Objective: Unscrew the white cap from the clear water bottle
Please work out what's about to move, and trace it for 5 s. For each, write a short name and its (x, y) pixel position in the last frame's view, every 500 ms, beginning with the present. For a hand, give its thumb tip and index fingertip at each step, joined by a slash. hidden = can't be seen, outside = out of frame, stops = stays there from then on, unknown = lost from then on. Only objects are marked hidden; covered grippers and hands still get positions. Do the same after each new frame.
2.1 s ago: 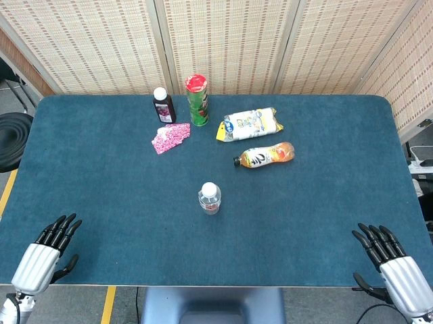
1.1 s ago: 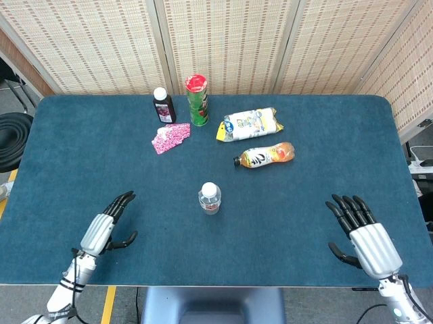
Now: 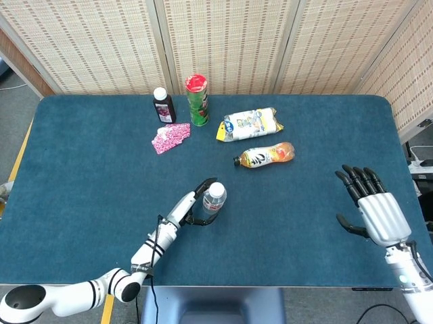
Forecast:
clear water bottle: (214, 200) (213, 201) (218, 206) (221, 210) (221, 211) (222, 213) (224, 215) (226, 216) stops
white bottle cap: (216, 190) (214, 190) (220, 196) (225, 201) (226, 202) (227, 204) (228, 205) (229, 207) (231, 208) stops
left robot hand: (217, 214)/(216, 180) (220, 211)/(217, 184) (225, 216)/(220, 189) (228, 220)/(224, 193) (229, 221)/(223, 194) (231, 223)/(224, 196) (233, 224)/(226, 197) (234, 226)/(228, 200) (236, 227)/(229, 200) (236, 227)/(231, 200) (235, 226)/(233, 199)
right robot hand: (338, 215)/(336, 172) (323, 210)/(318, 168) (279, 207)/(268, 176) (243, 210)/(229, 185) (230, 212)/(217, 188) (232, 212)/(218, 187) (233, 213)/(219, 189) (235, 214)/(219, 192) (238, 215)/(221, 193) (243, 211)/(222, 188) (246, 209)/(223, 184)

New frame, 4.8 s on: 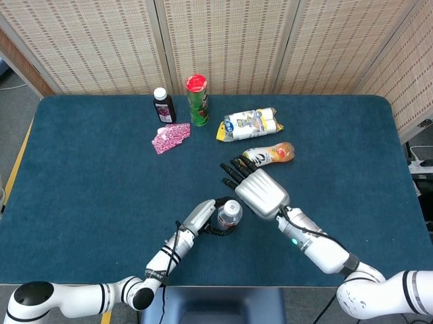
right robot hand: (248, 207)/(223, 180) (245, 213)/(225, 190) (244, 217)/(225, 193) (241, 220)/(221, 198) (239, 221)/(219, 200) (250, 217)/(218, 185) (247, 219)/(227, 196) (244, 220)/(225, 200) (241, 222)/(219, 205) (254, 224)/(221, 194) (254, 219)/(236, 198)

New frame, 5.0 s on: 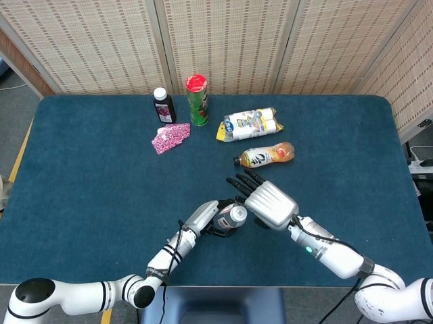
clear water bottle: (230, 217) (230, 218) (230, 218) (228, 214) (227, 208) (229, 211) (228, 211) (229, 213) (229, 212) (221, 203) (213, 203)
white bottle cap: (238, 213) (239, 214) (240, 215) (238, 211) (236, 205) (238, 208) (237, 208) (237, 209) (238, 209) (252, 202) (273, 205)
left robot hand: (235, 229)/(235, 200) (237, 229)/(234, 201) (238, 228)/(234, 201) (235, 226)/(230, 197) (232, 221)/(229, 193) (235, 223)/(229, 195) (234, 222)/(229, 195) (235, 224)/(229, 196) (233, 223)/(229, 195) (226, 215)/(225, 188) (220, 214)/(217, 186)
right robot hand: (254, 219)/(236, 198) (249, 221)/(231, 202) (245, 223)/(228, 205) (242, 220)/(227, 209) (249, 219)/(229, 201) (246, 217)/(224, 193) (243, 215)/(225, 195) (244, 216)/(228, 194) (244, 216)/(227, 196) (258, 209)/(244, 187) (278, 211)/(264, 191)

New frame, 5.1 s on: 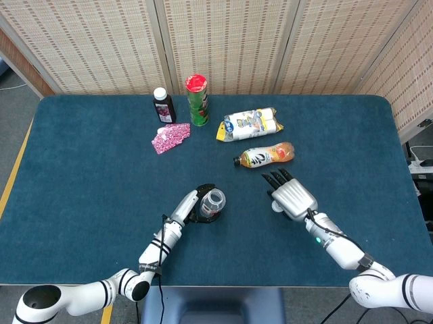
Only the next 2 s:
white bottle cap: (277, 206) (275, 212) (279, 219) stops
left robot hand: (219, 213)/(215, 186) (221, 211)/(219, 176) (219, 213)/(219, 178) (205, 216)/(207, 177) (191, 212)/(191, 173)
right robot hand: (282, 211)/(268, 192) (280, 215)/(265, 194) (278, 215)/(257, 187) (290, 215)/(270, 179) (303, 218)/(286, 179)

